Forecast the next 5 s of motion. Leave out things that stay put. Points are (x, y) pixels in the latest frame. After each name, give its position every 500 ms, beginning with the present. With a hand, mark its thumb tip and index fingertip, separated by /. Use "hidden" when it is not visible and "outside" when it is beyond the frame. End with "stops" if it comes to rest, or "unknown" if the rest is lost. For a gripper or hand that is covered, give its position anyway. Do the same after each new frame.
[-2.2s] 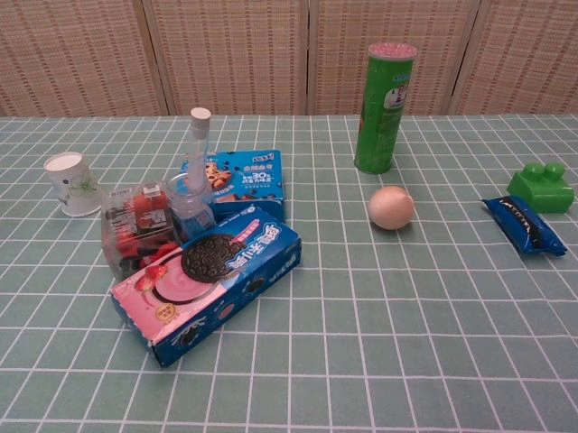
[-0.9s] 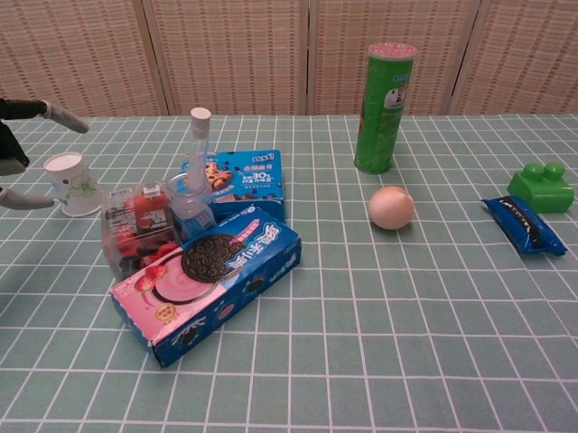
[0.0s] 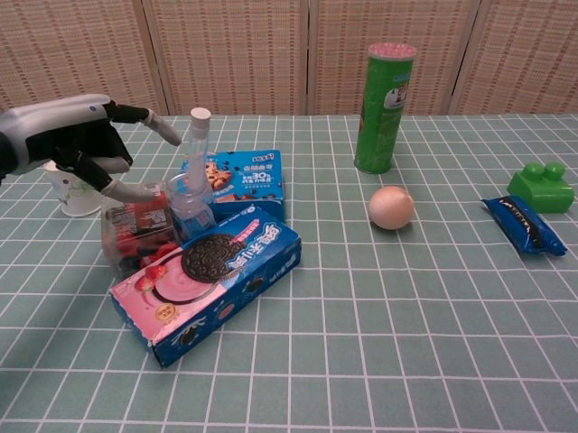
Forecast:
clear test tube with white stopper: (198, 170) (198, 170) (198, 170) (198, 170) (198, 170) (197, 169) (197, 163) (196, 137) (156, 90) (79, 73) (35, 88)
left robot hand: (152, 195)/(179, 143) (187, 191)/(204, 145) (202, 186)/(208, 151) (209, 183)/(210, 155) (210, 182)/(209, 158) (211, 180)/(207, 159) (210, 173)/(207, 155) (211, 148)/(207, 132) (169, 89)/(163, 71) (91, 72)/(83, 52) (43, 65)/(32, 49)

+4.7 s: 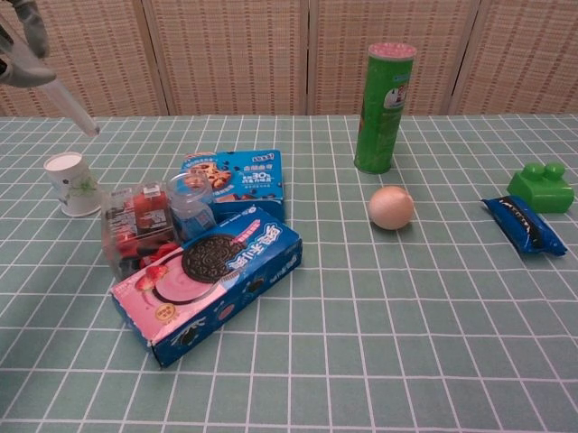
clear test tube with white stopper: (41, 70) (31, 99) (13, 97) (12, 97) (31, 100) (10, 96) (29, 106) (24, 109) (35, 104) (89, 100) (131, 93)
left robot hand: (54, 76)/(44, 54) (35, 58)/(24, 45) (24, 66)/(12, 54) (23, 69)/(12, 57) (35, 65)/(23, 51) (16, 62)/(5, 51) (31, 71)/(21, 60) (30, 78)/(20, 67) (47, 79)/(37, 67) (102, 75)/(92, 63) (150, 75)/(142, 62)

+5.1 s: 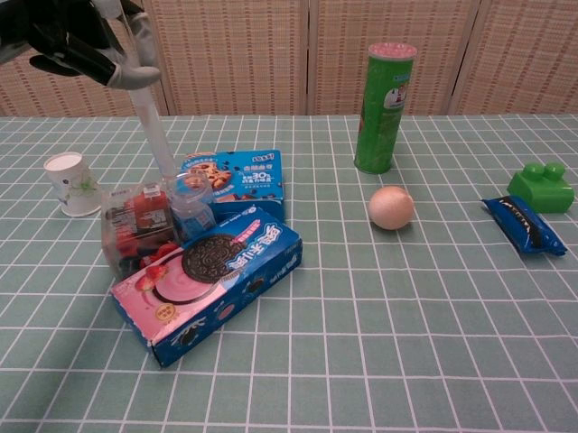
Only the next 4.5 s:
clear test tube with white stopper: (139, 91) (138, 103) (149, 126) (161, 147) (163, 160) (162, 171) (166, 175) stops
left robot hand: (159, 75)/(151, 62) (157, 92)/(149, 81) (168, 116)/(161, 106) (179, 137)/(171, 128) (180, 151)/(173, 143) (177, 172)/(177, 158) (154, 189)/(163, 151) (114, 189)/(128, 142) outside outside

